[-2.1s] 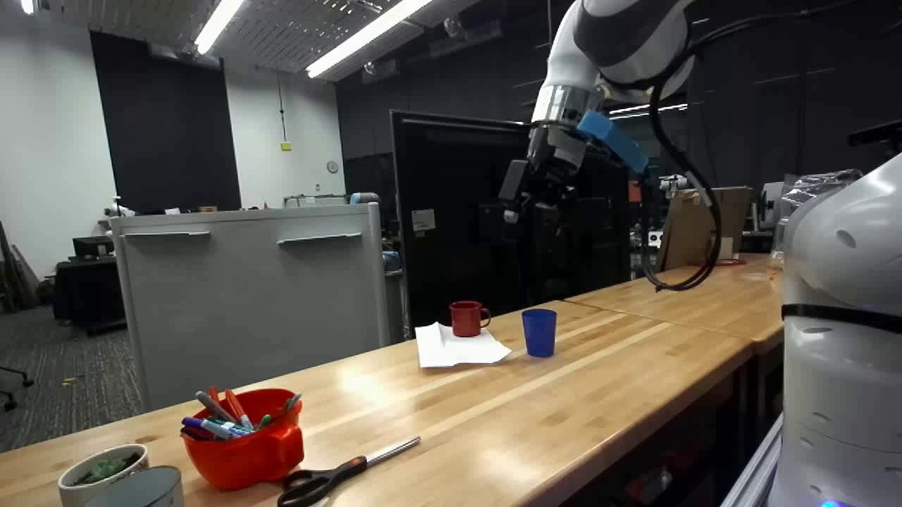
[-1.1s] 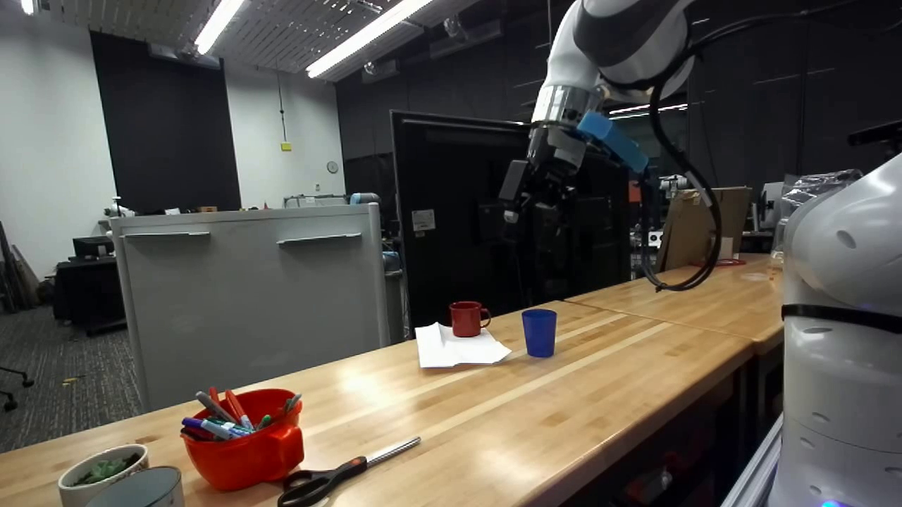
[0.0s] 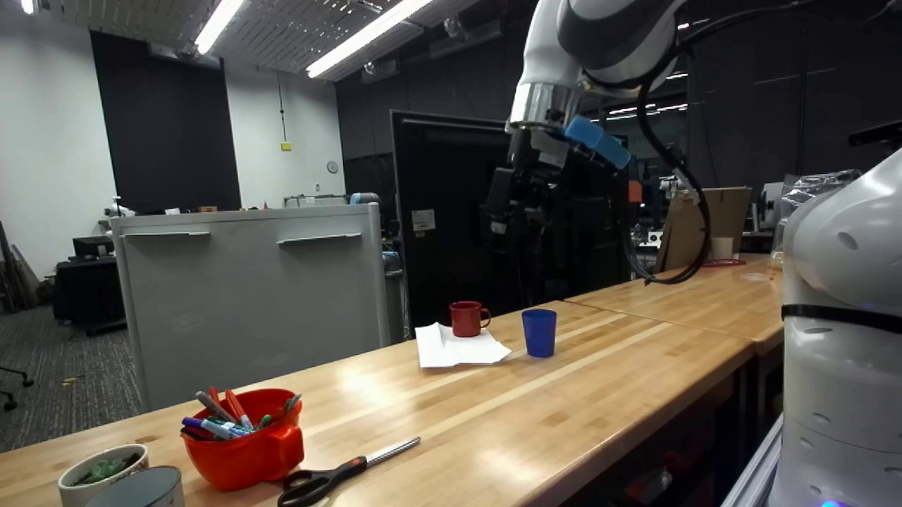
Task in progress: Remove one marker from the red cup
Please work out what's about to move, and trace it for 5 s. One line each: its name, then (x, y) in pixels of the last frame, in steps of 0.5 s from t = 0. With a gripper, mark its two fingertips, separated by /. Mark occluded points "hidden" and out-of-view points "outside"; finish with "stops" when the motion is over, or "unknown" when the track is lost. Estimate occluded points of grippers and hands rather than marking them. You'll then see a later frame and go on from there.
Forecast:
black two-finger gripper: (496, 252)/(538, 251) (479, 257)/(516, 252) (478, 257)/(514, 251) (478, 256)/(513, 251) (457, 258)/(492, 251) (441, 258)/(477, 251) (433, 266)/(467, 259) (394, 285)/(425, 273) (369, 293)/(400, 277) (353, 304)/(383, 287) (332, 313)/(362, 295)

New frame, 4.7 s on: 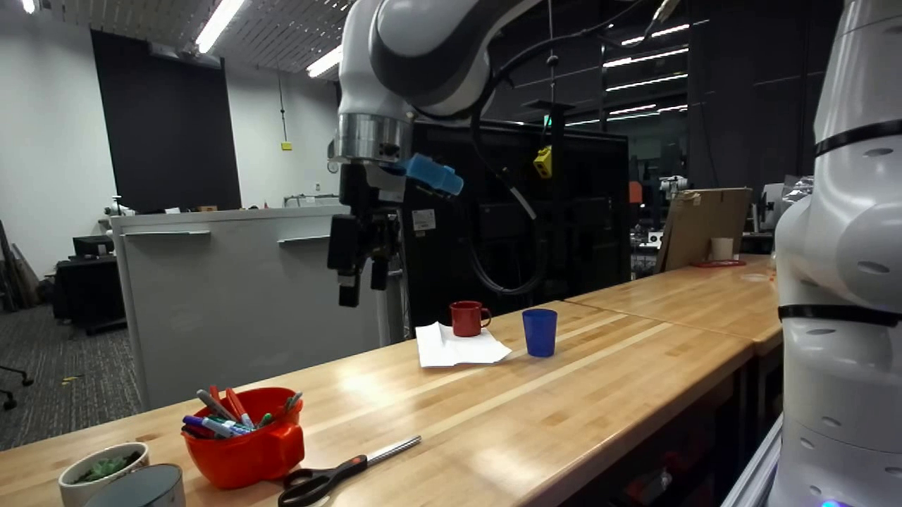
black two-finger gripper: (348, 307)/(378, 290) (323, 315)/(355, 297) (299, 323)/(332, 304) (285, 333)/(317, 312) (277, 344)/(307, 321) (270, 355)/(297, 330) (261, 374)/(283, 347) (242, 391)/(263, 365) (214, 402)/(237, 377) (196, 409)/(218, 386) (198, 406)/(213, 392)

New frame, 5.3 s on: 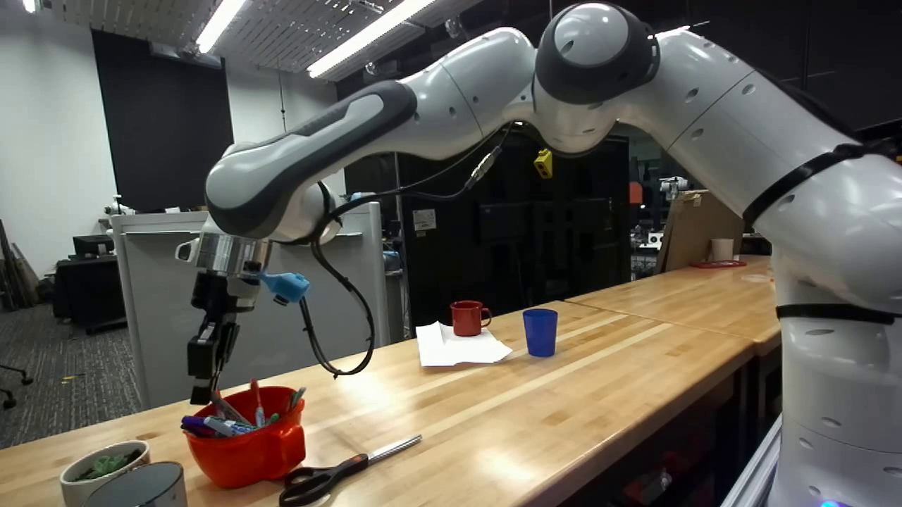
gray marker with black cap: (242, 421) (242, 414) (241, 365) (303, 354) (365, 343) (409, 349) (409, 384) (403, 404) stops
black two-finger gripper: (199, 404)/(210, 396) (203, 392)/(213, 384) (203, 342)/(213, 335) (266, 337)/(275, 330) (329, 332)/(337, 325) (374, 342)/(380, 335) (372, 376)/(379, 368) (356, 389)/(369, 377) (344, 379)/(365, 365) (338, 358)/(366, 344) (341, 341)/(374, 327)

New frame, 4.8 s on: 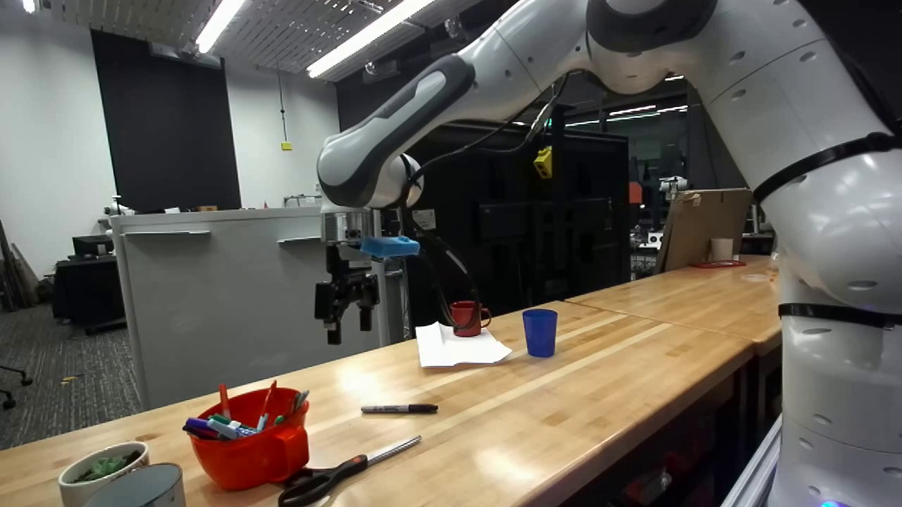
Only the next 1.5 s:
black two-finger gripper: (334, 345)/(366, 331) (352, 335)/(386, 322) (370, 328)/(405, 316) (382, 325)/(417, 314)

